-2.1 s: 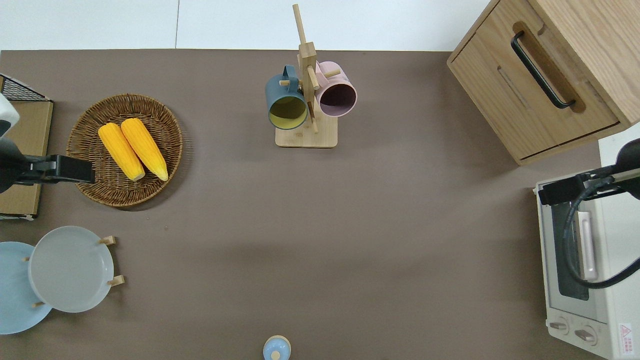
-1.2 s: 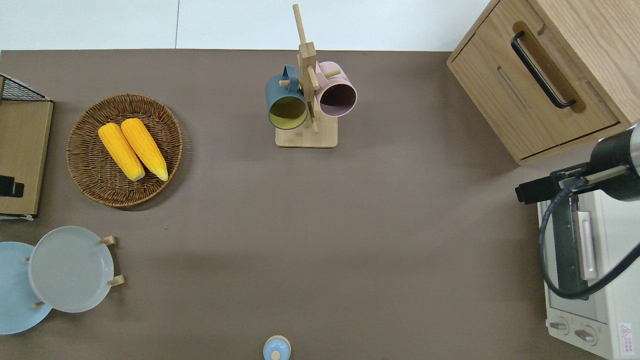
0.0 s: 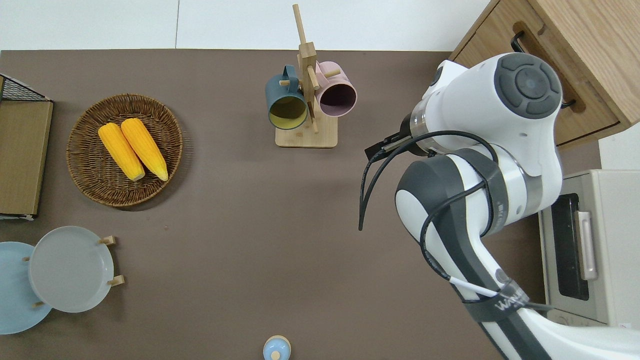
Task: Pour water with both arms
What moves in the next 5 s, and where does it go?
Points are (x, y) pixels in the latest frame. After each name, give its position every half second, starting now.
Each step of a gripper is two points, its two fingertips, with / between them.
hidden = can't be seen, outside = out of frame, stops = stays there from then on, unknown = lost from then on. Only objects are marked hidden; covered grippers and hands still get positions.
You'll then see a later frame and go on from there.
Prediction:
pink mug: (335, 91) (335, 91) (335, 91) (335, 91) (335, 89) (336, 86) (336, 85) (343, 81) (357, 76) (376, 75) (396, 81)
right gripper: (366, 150)/(371, 159) (350, 129)/(355, 139) (337, 112)/(342, 122) (331, 100)/(337, 111) (338, 97)/(346, 108) (340, 95)/(348, 105) (340, 93)/(348, 103) (350, 90)/(357, 100) (368, 85)/(375, 96) (389, 83)/(396, 94) (410, 87)/(417, 98)

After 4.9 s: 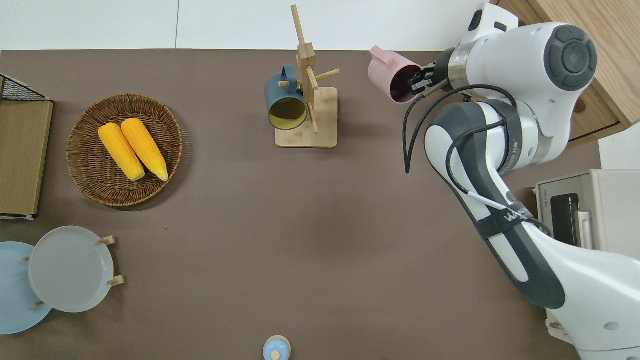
pink mug: (393, 75) (402, 98) (411, 146) (378, 174) (321, 198) (277, 218) (254, 222) (238, 224) (236, 217) stops
clear water bottle: hidden hidden hidden (15, 184) (60, 197) (86, 214) (107, 219) (124, 221) (133, 218) (136, 219) (168, 231)
left gripper: outside outside outside outside (52, 204)/(58, 178) (81, 222)/(86, 197) (103, 227)/(107, 203) (121, 229)/(125, 205) (129, 228)/(134, 206) (132, 230)/(137, 207) (168, 241)/(174, 220)
right gripper: (408, 82)/(415, 93) (416, 101)/(423, 112) (425, 147)/(433, 155) (385, 172)/(394, 178) (323, 190)/(333, 190) (275, 213)/(284, 206) (252, 217)/(261, 210) (236, 218)/(245, 211) (233, 216)/(242, 208) (231, 204)/(241, 196) (290, 180)/(297, 163)

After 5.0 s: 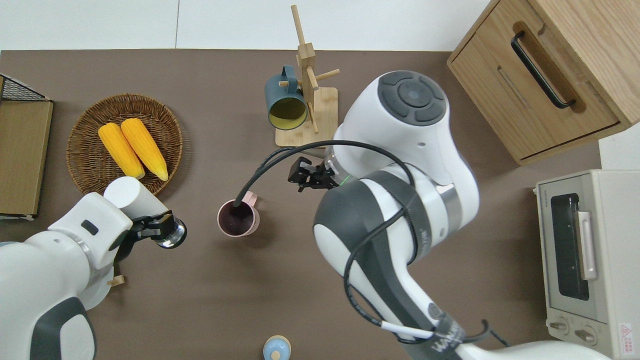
clear water bottle: (168, 231) (202, 250) (216, 263) (218, 268) stops
left gripper: (168, 241)/(174, 220) (204, 260)/(213, 242) (221, 274)/(232, 256) (224, 279)/(234, 260) (227, 279)/(237, 261) (227, 276)/(240, 259) (225, 272)/(243, 258) (223, 268)/(244, 257) (221, 265)/(245, 257) stops
right gripper: (290, 180)/(297, 163) (375, 162)/(378, 144) (443, 144)/(443, 126) (481, 141)/(482, 123) (493, 149)/(493, 134) (504, 155)/(504, 141) (510, 156)/(510, 142) (511, 155)/(511, 140) (519, 145)/(519, 130) (522, 139)/(522, 124) (514, 139)/(515, 124)

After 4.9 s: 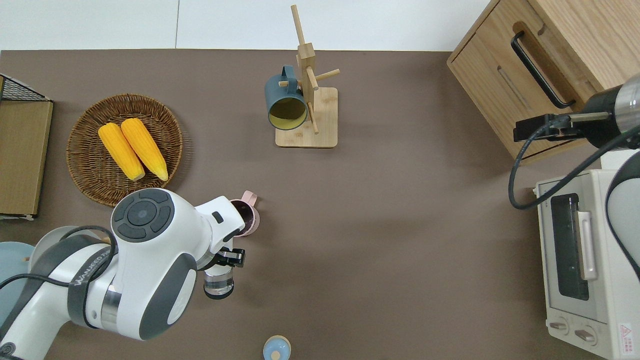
clear water bottle: (220, 267) (219, 267) (218, 267) (218, 267) (217, 270) (196, 252) (154, 213) (95, 177) (30, 151) hidden hidden
left gripper: (218, 262)/(244, 257) (217, 261)/(243, 256) (216, 260)/(242, 254) (216, 262)/(241, 252) (218, 269)/(239, 256) (198, 255)/(214, 237) (155, 221)/(165, 199) (90, 185)/(97, 161) (18, 158)/(24, 132) outside outside

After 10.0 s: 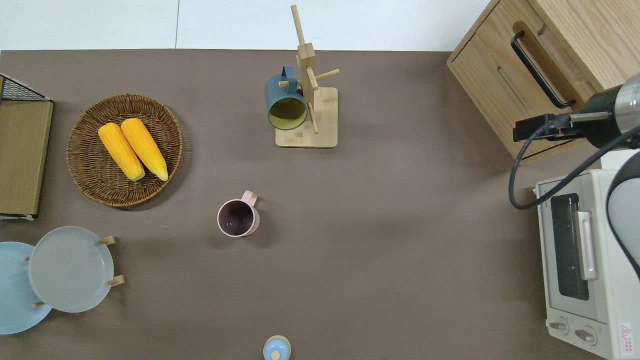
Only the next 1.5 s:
left gripper: outside (43, 178)/(41, 166) (75, 177)/(73, 163) (66, 176)/(63, 162)

